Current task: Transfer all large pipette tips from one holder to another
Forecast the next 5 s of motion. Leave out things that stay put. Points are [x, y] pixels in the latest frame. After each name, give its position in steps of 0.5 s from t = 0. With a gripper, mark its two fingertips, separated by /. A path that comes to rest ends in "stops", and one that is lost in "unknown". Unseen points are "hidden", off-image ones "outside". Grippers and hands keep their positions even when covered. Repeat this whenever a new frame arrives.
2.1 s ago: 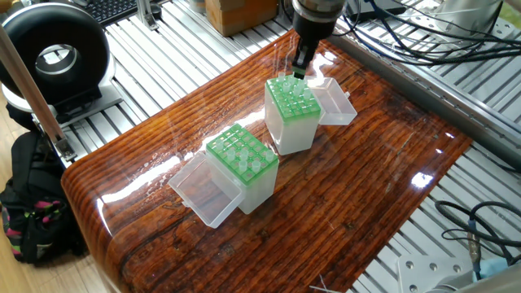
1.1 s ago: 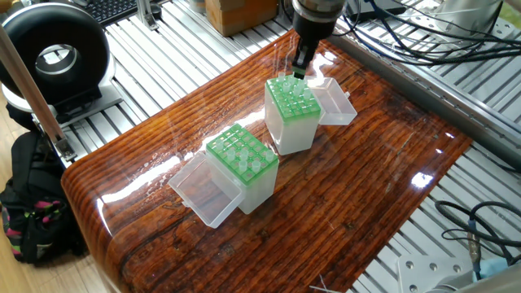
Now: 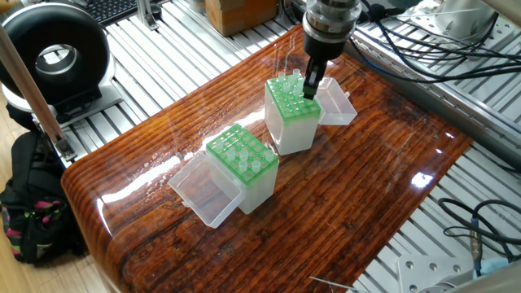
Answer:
large clear pipette tip: [305, 112] [305, 112] [305, 112] [305, 112] [305, 111] [305, 111] [305, 111] [306, 109] [308, 100] [309, 99] [313, 94]
gripper: [305, 99]/[309, 90] [305, 100]/[309, 91] [304, 102]/[307, 93] [304, 101]/[307, 94] [304, 99]/[307, 92] [305, 97]/[307, 90] [306, 93]/[308, 86] [307, 89]/[309, 82] [309, 84]/[312, 77] [314, 80]/[316, 73] [316, 76]/[318, 68]

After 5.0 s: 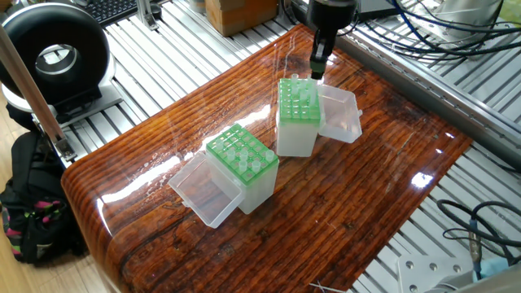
large clear pipette tip: [313, 94] [314, 92] [317, 88] [317, 88] [317, 88] [317, 88] [317, 88] [276, 101] [235, 113] [236, 116] [235, 118]
gripper: [316, 76]/[318, 68] [318, 71]/[321, 64] [323, 68]/[325, 60] [325, 64]/[328, 56] [297, 70]/[302, 62] [260, 78]/[267, 71] [235, 84]/[242, 78] [228, 90]/[236, 84] [234, 97]/[242, 90] [235, 100]/[243, 94] [234, 102]/[241, 96]

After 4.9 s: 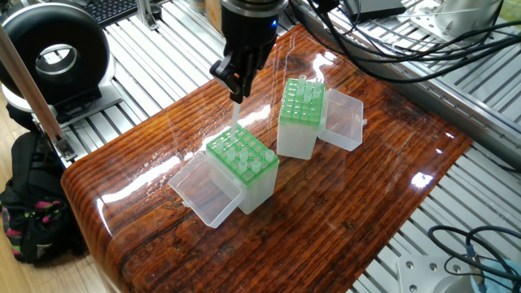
large clear pipette tip: [235, 117] [234, 119] [234, 119] [237, 121] [237, 121] [237, 127] [236, 136] [234, 152] [233, 162] stops
gripper: [234, 101]/[242, 95] [234, 104]/[241, 97] [237, 104]/[245, 97] [237, 104]/[245, 98] [236, 104]/[244, 98] [234, 105]/[242, 99] [230, 109]/[242, 98] [236, 103]/[247, 93] [267, 89]/[275, 78] [290, 82]/[296, 71] [295, 82]/[301, 73]

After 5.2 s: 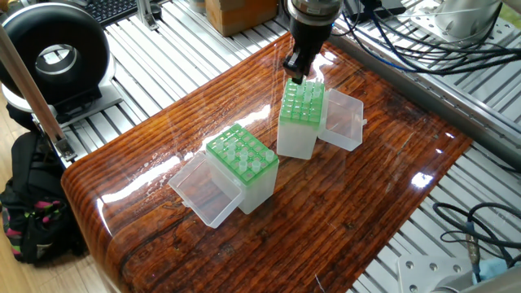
gripper: [295, 85]/[302, 76] [298, 94]/[306, 86] [302, 99]/[310, 91] [301, 100]/[309, 92] [299, 100]/[307, 92] [300, 102]/[308, 93] [303, 102]/[310, 94] [304, 102]/[309, 95] [301, 101]/[306, 95] [301, 100]/[306, 94] [304, 97]/[309, 91]

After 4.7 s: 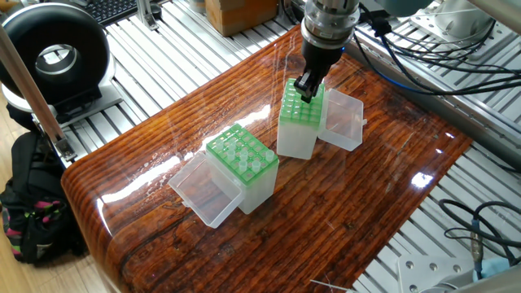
translucent pipette tip box with green rack: [314, 118] [314, 118] [312, 119] [312, 119] [309, 120] [309, 120] [309, 120] [301, 124] stops
large clear pipette tip: [304, 114] [305, 111] [306, 107] [306, 106] [305, 100] [304, 97] [304, 97] [298, 94] stops
gripper: [302, 99]/[307, 93] [305, 96]/[310, 90] [306, 93]/[311, 88] [306, 91]/[311, 85] [305, 86]/[310, 80] [304, 82]/[309, 76] [303, 80]/[308, 74] [298, 79]/[303, 73] [290, 78]/[295, 72] [286, 76]/[291, 70] [286, 72]/[291, 66]

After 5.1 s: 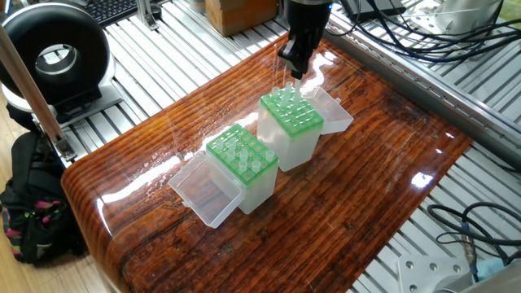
large clear pipette tip: [296, 94] [295, 90] [295, 85] [262, 91] [237, 93] [227, 94] [227, 94] [227, 94] [227, 97] [226, 107] [225, 109]
gripper: [289, 77]/[294, 72] [285, 75]/[291, 69] [287, 70]/[292, 65] [291, 66]/[297, 60] [293, 67]/[299, 60] [264, 74]/[271, 68] [237, 74]/[244, 68] [221, 76]/[228, 71] [220, 84]/[227, 79] [223, 90]/[230, 85] [224, 92]/[231, 86]

